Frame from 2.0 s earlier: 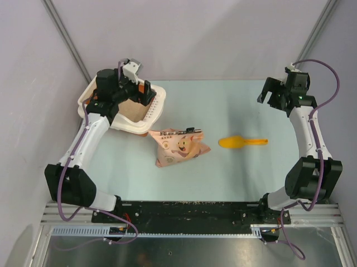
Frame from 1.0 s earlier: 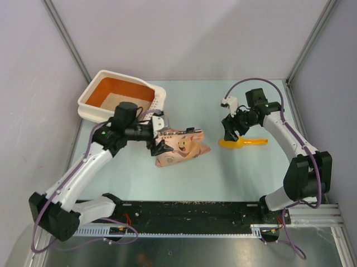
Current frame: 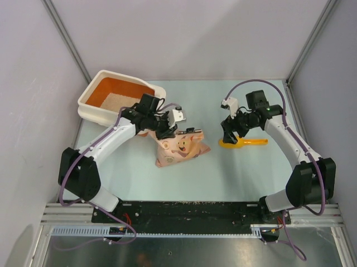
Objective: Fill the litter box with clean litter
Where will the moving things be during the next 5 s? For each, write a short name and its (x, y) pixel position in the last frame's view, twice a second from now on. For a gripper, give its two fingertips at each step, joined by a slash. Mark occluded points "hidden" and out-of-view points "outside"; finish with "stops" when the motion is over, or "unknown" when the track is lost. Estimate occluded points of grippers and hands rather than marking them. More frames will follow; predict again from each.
cream and orange litter box: (122, 103) (122, 103) (122, 103) (122, 103) (122, 103) (122, 103) (122, 103) (122, 103) (123, 103) (138, 103) (156, 103)
robot's left gripper: (174, 134)/(175, 137) (173, 140)/(173, 140) (172, 143)/(172, 143) (160, 103)/(165, 112) (147, 104)/(147, 104) (151, 106)/(151, 106) (171, 104)/(171, 104) (148, 97)/(148, 97) (149, 110)/(149, 110) (167, 111)/(167, 111) (185, 108)/(185, 108)
robot's right gripper: (223, 141)/(232, 131) (220, 143)/(227, 131) (201, 148)/(201, 131) (199, 141)/(202, 125) (213, 126)/(221, 113) (220, 122)/(230, 110) (225, 124)/(235, 113) (224, 124)/(235, 112) (223, 123)/(235, 112) (228, 125)/(241, 114) (228, 124)/(241, 114)

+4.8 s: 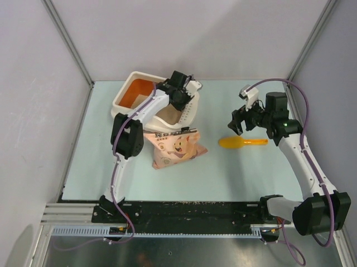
cream and orange litter box: (156, 103) (157, 102) (157, 102) (157, 102) (167, 102) (180, 102) stops
robot's left gripper: (184, 109)/(184, 109) (151, 75)/(151, 75) (102, 91)/(102, 91) (111, 105)/(111, 105) (123, 119)/(124, 119) (138, 125)/(139, 125) (112, 115)/(125, 120) (157, 124)/(162, 138) (166, 137)/(167, 140) (167, 140)/(167, 140) (167, 140)/(167, 140)
robot's right gripper: (229, 125)/(241, 115) (225, 123)/(238, 115) (219, 122)/(232, 118) (217, 121)/(230, 118) (221, 120)/(235, 117) (223, 119)/(237, 117) (213, 130)/(223, 118) (200, 130)/(207, 115) (193, 139)/(196, 124) (189, 139)/(189, 126) (184, 139)/(184, 129)

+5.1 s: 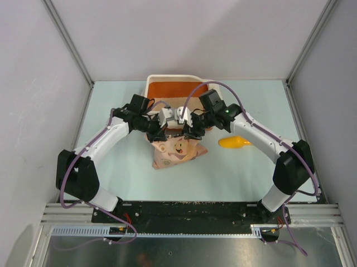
pink cat litter bag: (176, 149) (176, 149) (176, 149) (178, 149) (180, 149) (180, 148) (178, 147) (178, 146) (178, 142) stops
black bag clip: (185, 134) (185, 134) (185, 134) (188, 135) (203, 129) (221, 168) (226, 175) stops
robot's left gripper: (167, 140)/(167, 140) (167, 140)/(167, 140) (167, 140)/(167, 140) (168, 141)/(168, 141) (169, 139)/(169, 139) (169, 138)/(169, 138) (163, 120)/(169, 130) (141, 132)/(149, 128) (157, 130)/(160, 125) (162, 127)/(162, 127) (160, 130)/(160, 130)
robot's right gripper: (184, 139)/(183, 129) (184, 136)/(183, 130) (184, 134)/(184, 131) (187, 135)/(186, 131) (204, 129)/(204, 125) (222, 168)/(221, 165) (225, 173)/(226, 166) (218, 132)/(229, 126) (212, 114)/(222, 112) (198, 120)/(207, 112) (182, 125)/(188, 112)

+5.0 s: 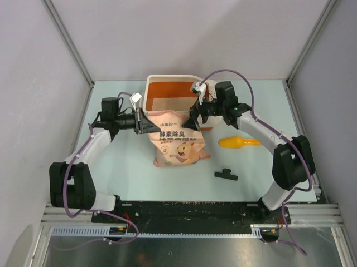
robot's left gripper: (160, 130)/(160, 130) (157, 126)/(160, 128) (155, 106)/(162, 119) (167, 116)/(168, 120) (167, 122)/(167, 122) (165, 129)/(165, 129) (166, 131)/(166, 131) stops
robot's right gripper: (182, 125)/(189, 112) (180, 117)/(180, 117) (171, 112)/(171, 112) (173, 111)/(173, 110) (187, 107)/(200, 96) (189, 122)/(203, 114) (185, 128)/(200, 121) (193, 128)/(209, 119) (191, 121)/(206, 112) (188, 130)/(203, 121) (197, 126)/(212, 119)

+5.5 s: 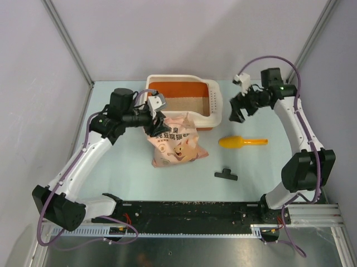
yellow plastic scoop: (241, 142) (241, 142) (241, 142) (230, 134) (211, 124) (210, 111) (207, 111) (205, 105) (202, 93) (196, 97) (195, 98)
robot's left gripper: (166, 118)/(171, 128) (164, 108)/(171, 123) (164, 104)/(171, 119) (175, 105)/(178, 123) (185, 110)/(184, 127) (197, 104)/(195, 119) (205, 103)/(204, 110) (202, 102)/(202, 102) (197, 89)/(197, 89) (192, 94)/(192, 94) (194, 92)/(194, 92)
robot's right gripper: (229, 119)/(240, 108) (251, 145)/(255, 132) (256, 144)/(256, 139) (247, 138)/(247, 135) (225, 134)/(226, 132) (221, 123)/(222, 122) (217, 124)/(217, 124) (218, 115)/(221, 115) (223, 81)/(230, 73) (217, 79)/(222, 76) (207, 86)/(210, 83)

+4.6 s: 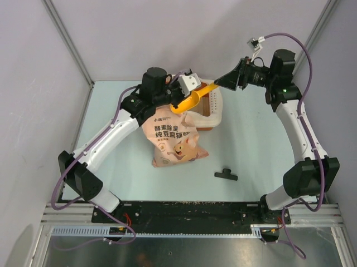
yellow plastic scoop: (194, 98) (195, 98) (195, 98) (194, 98) (194, 98) (193, 98) (193, 97) (196, 96) (201, 94) (202, 102) (200, 106)
robot's left gripper: (191, 93)/(191, 93) (194, 91)/(194, 91) (194, 91)/(194, 91) (193, 90)/(193, 90) (193, 91)/(193, 91) (193, 90)/(193, 90) (193, 89)/(193, 89) (194, 89)/(194, 89) (173, 83)/(182, 99) (165, 102)/(172, 116) (167, 115)/(167, 115)
robot's right gripper: (214, 82)/(219, 79) (205, 86)/(208, 84) (205, 86)/(207, 85) (205, 88)/(206, 87) (204, 89)/(206, 87) (205, 89)/(207, 88) (205, 88)/(207, 86) (206, 87)/(207, 86) (216, 81)/(218, 81) (211, 89)/(213, 89) (208, 91)/(210, 91)

